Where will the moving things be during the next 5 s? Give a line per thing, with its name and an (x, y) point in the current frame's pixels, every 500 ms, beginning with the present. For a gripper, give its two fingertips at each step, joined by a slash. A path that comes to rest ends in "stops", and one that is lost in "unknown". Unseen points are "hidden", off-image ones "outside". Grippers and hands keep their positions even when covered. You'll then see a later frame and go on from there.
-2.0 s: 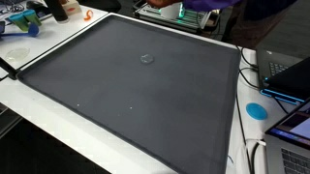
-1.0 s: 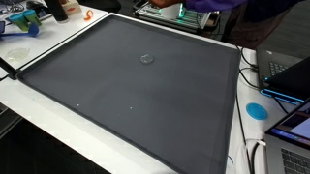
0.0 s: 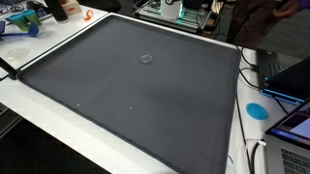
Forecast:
white scraper with markers: hidden hidden hidden (162, 5) (160, 16) (158, 28) (156, 38) (153, 39) (150, 43) (142, 44) (138, 42)
gripper: outside outside outside (164, 6)/(165, 6) (165, 25)/(166, 26) (160, 36)/(161, 37) (156, 40)/(156, 41) (153, 41)/(154, 41) (151, 44)/(151, 44) (142, 45)/(143, 46) (138, 45)/(139, 45)

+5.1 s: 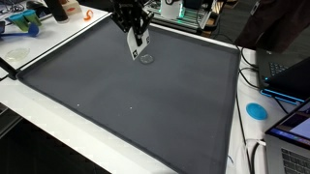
white scraper with markers: (138, 42) (138, 41) (140, 42) (144, 45) (147, 47) (149, 50) (154, 54) (157, 56) stops
gripper: (138, 45)/(139, 45) (138, 43)/(138, 43) (140, 45)/(141, 45) (145, 47)/(146, 46) (150, 51)/(151, 51) (149, 53)/(150, 53) (154, 58)/(155, 57) (158, 59)/(159, 59) stops

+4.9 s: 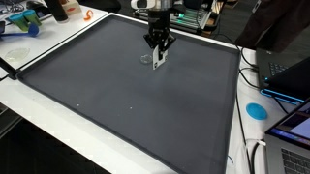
white scraper with markers: (160, 57) (158, 54) (155, 50) (149, 42) (146, 37) (145, 31) (146, 29) (145, 33) (144, 38) (145, 49) (146, 54)
gripper: (160, 59)/(160, 60) (158, 57)/(159, 57) (155, 52)/(156, 52) (150, 44)/(151, 45) (145, 38)/(146, 38) (146, 34)/(147, 35) (146, 28)/(147, 29) (146, 29)/(147, 29) (144, 38)/(145, 39) (145, 50)/(146, 50) (146, 55)/(147, 55)

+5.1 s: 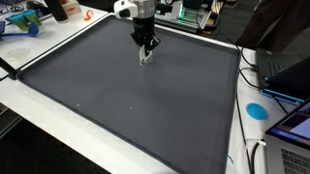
white scraper with markers: (146, 55) (145, 55) (145, 56) (145, 57) (144, 56) (144, 56) (144, 57) (143, 58) (141, 60) (139, 64) (136, 67)
gripper: (146, 55)/(147, 55) (145, 56)/(146, 56) (145, 57)/(146, 57) (145, 57)/(145, 57) (145, 57)/(145, 57) (145, 56)/(146, 57) (145, 57)/(145, 57) (144, 58)/(145, 59) (142, 61)/(143, 61) (140, 64)/(141, 64) (138, 68)/(138, 68)

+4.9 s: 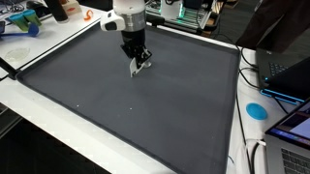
white scraper with markers: (137, 67) (136, 69) (136, 68) (135, 58) (142, 44) (156, 37) (158, 41) (158, 48) (158, 52) stops
gripper: (138, 67)/(138, 68) (137, 70)/(138, 70) (137, 69)/(138, 70) (134, 60)/(135, 60) (143, 44)/(144, 45) (156, 38)/(157, 38) (163, 40)/(163, 41) (158, 47)/(159, 48) (157, 52)/(158, 52) stops

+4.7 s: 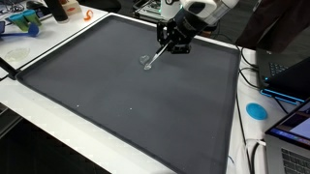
white scraper with markers: (159, 53) (156, 52) (152, 51) (145, 48) (136, 42) (130, 35) (128, 33) (125, 30) (119, 28) stops
gripper: (158, 53)/(158, 54) (154, 52)/(155, 53) (152, 52)/(152, 52) (146, 50)/(147, 50) (135, 43)/(136, 44) (130, 39)/(130, 39) (126, 36)/(127, 36) (126, 36)/(126, 36) (118, 33)/(119, 33) (120, 35)/(120, 35) (121, 35)/(122, 35)

